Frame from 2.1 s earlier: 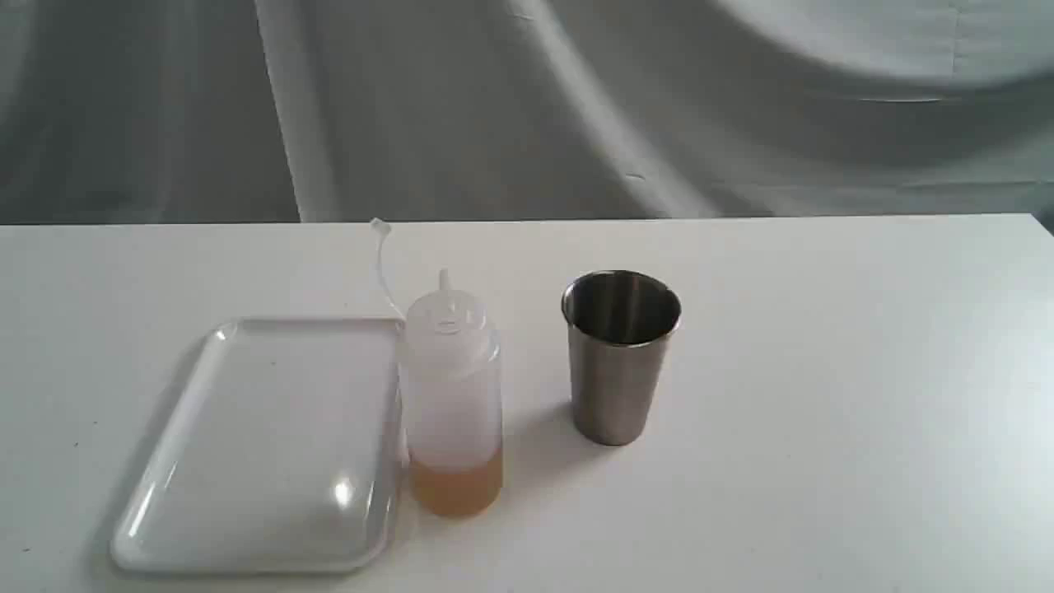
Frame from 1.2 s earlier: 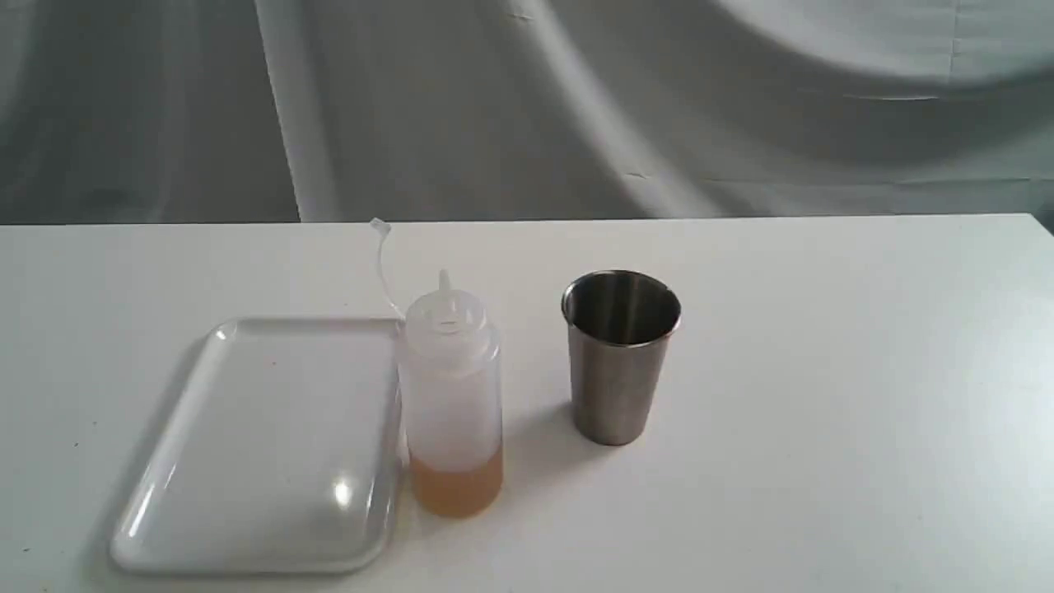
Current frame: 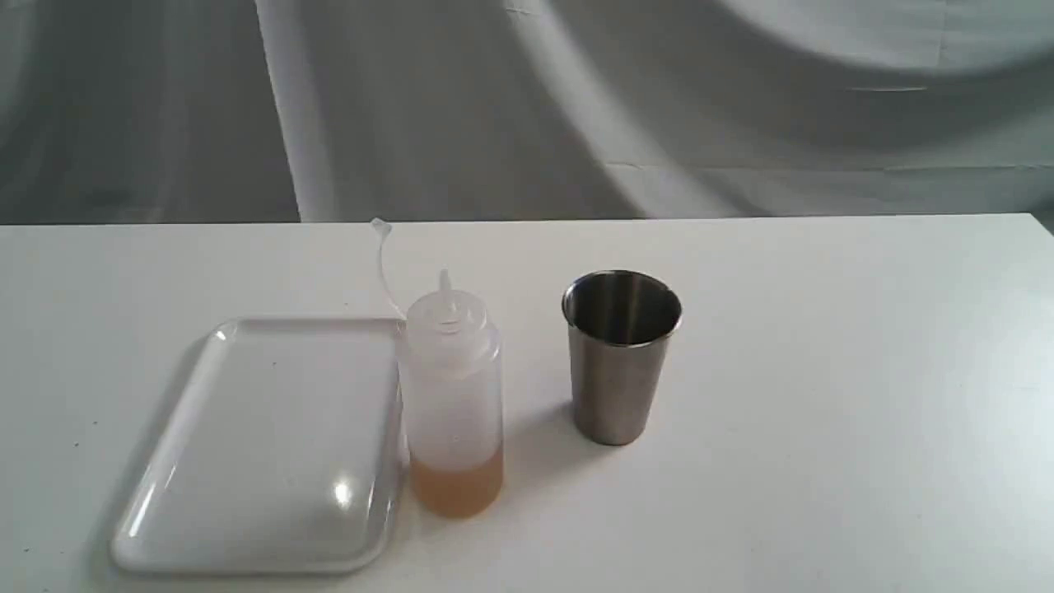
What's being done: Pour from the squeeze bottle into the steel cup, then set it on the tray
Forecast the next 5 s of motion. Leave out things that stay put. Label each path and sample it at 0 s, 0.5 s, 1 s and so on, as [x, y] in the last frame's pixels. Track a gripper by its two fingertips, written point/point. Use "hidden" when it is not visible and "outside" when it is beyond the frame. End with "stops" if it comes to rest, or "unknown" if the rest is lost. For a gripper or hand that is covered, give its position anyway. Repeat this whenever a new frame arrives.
robot's right gripper: outside outside outside [593, 94]/[593, 94] [476, 402]/[476, 402] [477, 467]/[477, 467] [495, 468]/[495, 468] [472, 493]/[528, 451] [451, 506]/[556, 433] [452, 505]/[556, 435] [407, 468]/[511, 405]

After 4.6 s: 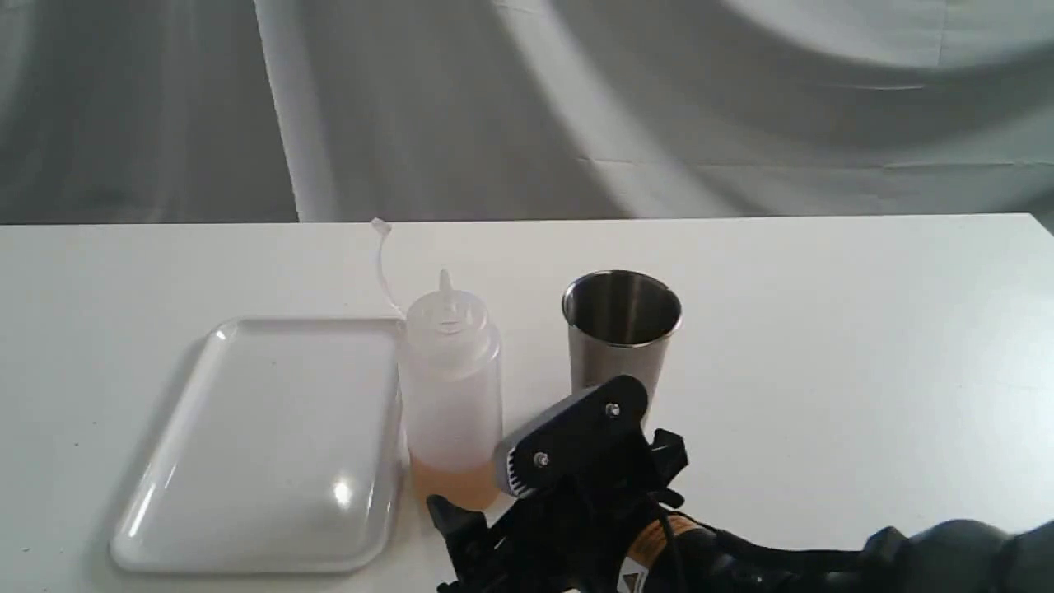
translucent squeeze bottle with amber liquid: [451, 404] [451, 404] [451, 404] [451, 404] [451, 404] [452, 404] [455, 402] [453, 328] [505, 198] [598, 118] [694, 73]
robot's right gripper: [445, 507]/[548, 438] [405, 461]/[509, 401] [411, 457]/[515, 399] [422, 449]/[525, 393] [398, 441]/[500, 387] [405, 449]/[504, 396] [418, 436]/[500, 395] [411, 392]/[496, 348] [444, 241]/[541, 191] [556, 183]/[654, 132] [642, 97]/[753, 46]

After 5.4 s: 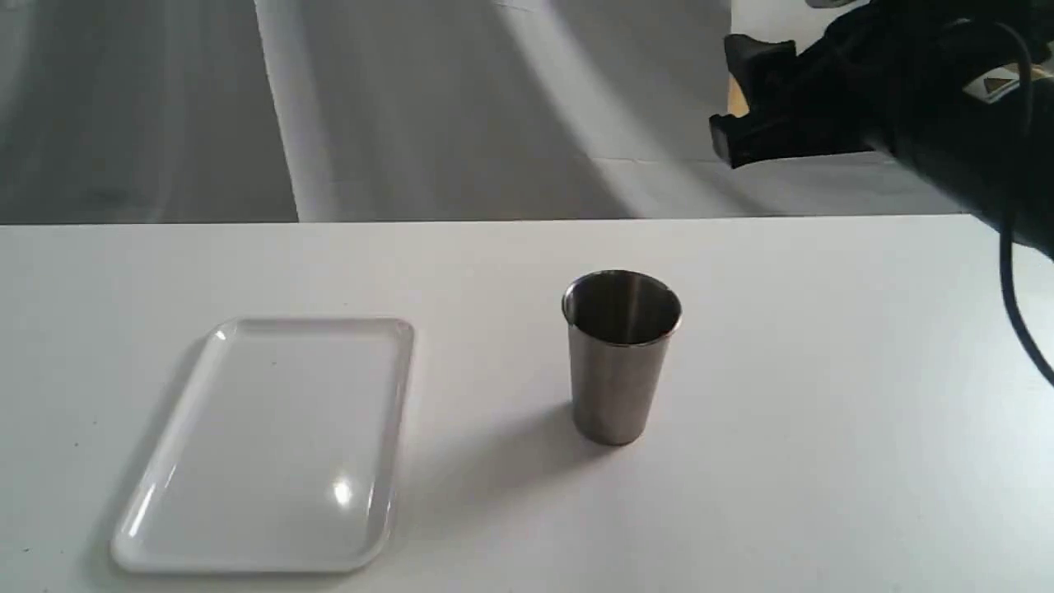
translucent squeeze bottle with amber liquid: [790, 23] [850, 10] [853, 11] [846, 30] [846, 59] [759, 138] [772, 224] [785, 243] [793, 237] [808, 228] [820, 234]
robot's right gripper: [741, 50]/[857, 2] [814, 33]/outside [821, 30]/outside [770, 53]/outside [795, 91]/[897, 18] [734, 196]/[810, 120] [762, 277]/[829, 199] [775, 288]/[833, 205] [800, 284]/[846, 193] [813, 270]/[851, 177] [824, 302]/[854, 212]

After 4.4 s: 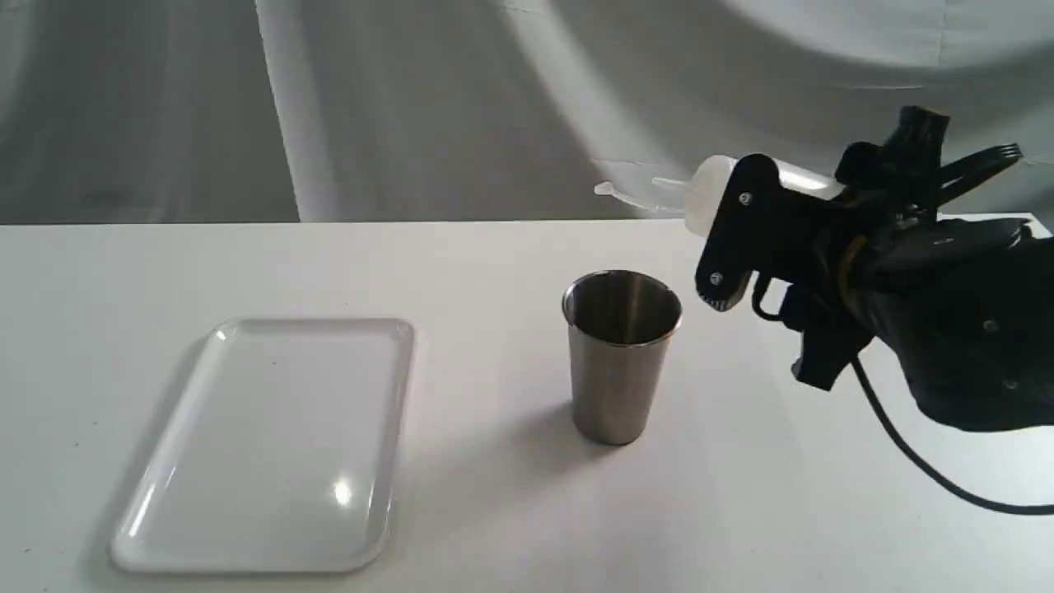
translucent squeeze bottle with amber liquid: [805, 227] [817, 233] [829, 238] [842, 244] [838, 225] [835, 205] [832, 186] [837, 176] [843, 165] stops
robot's right gripper: [811, 275]/[850, 182] [826, 293]/[858, 202] [839, 299]/[869, 208] [846, 294]/[865, 201] [838, 285]/[848, 190] [842, 282]/[845, 186] [837, 236]/[841, 138] [847, 212]/[837, 113] [861, 209]/[839, 112] [864, 208]/[836, 113] [855, 208]/[821, 114]

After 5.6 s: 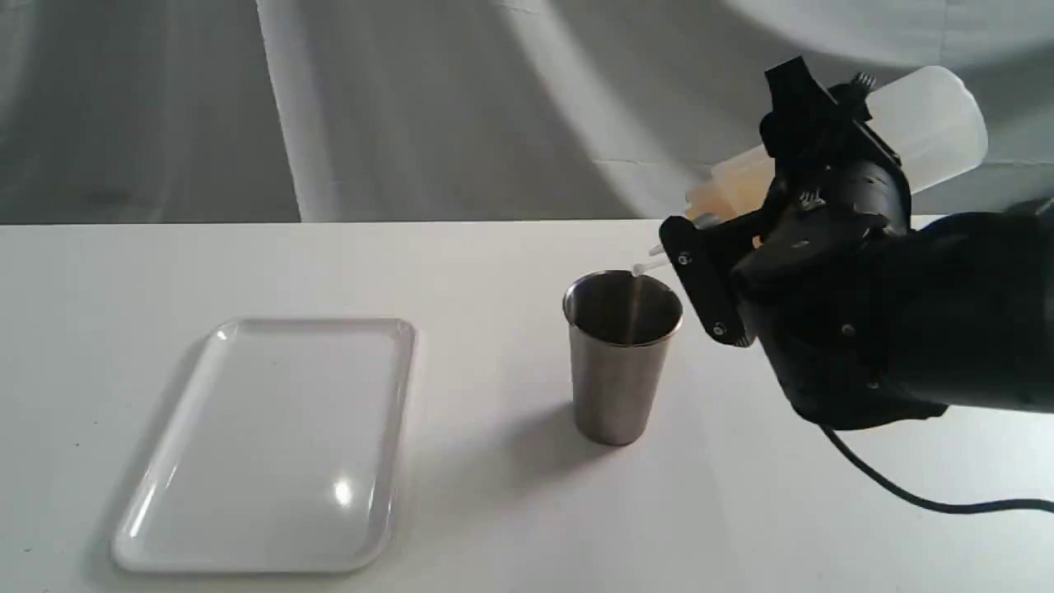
translucent squeeze bottle with amber liquid: [842, 156] [842, 156] [842, 156] [834, 156] [836, 156] [838, 156] [842, 167] [847, 176] [851, 156] [870, 179] [786, 112]
robot's right gripper: [862, 206]/[822, 114] [862, 206]/[822, 114] [863, 205]/[821, 115] [857, 205]/[813, 115] [857, 205]/[813, 115] [859, 205]/[822, 112] [840, 212]/[830, 113] [813, 212]/[887, 129] [783, 190]/[893, 146] [822, 208]/[946, 187] [714, 149]/[833, 126]

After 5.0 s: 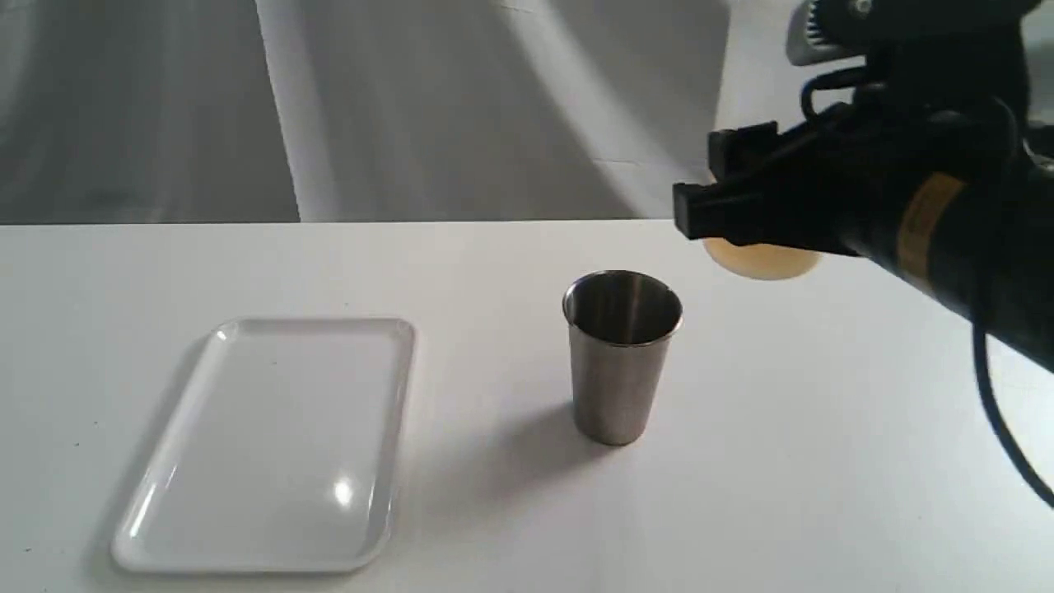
translucent squeeze bottle with amber liquid: [786, 112] [558, 112] [351, 112] [262, 155] [209, 267] [219, 309] [239, 329] [246, 346] [249, 346] [256, 347] [263, 348]
robot's right gripper: [714, 149]/[833, 126] [497, 152]/[601, 122] [303, 161]/[400, 124] [235, 186]/[324, 137] [160, 304]/[235, 240] [146, 362]/[221, 303] [207, 367]/[277, 316] [216, 380]/[283, 326] [219, 380]/[287, 328] [226, 383]/[293, 331] [222, 398]/[316, 327]

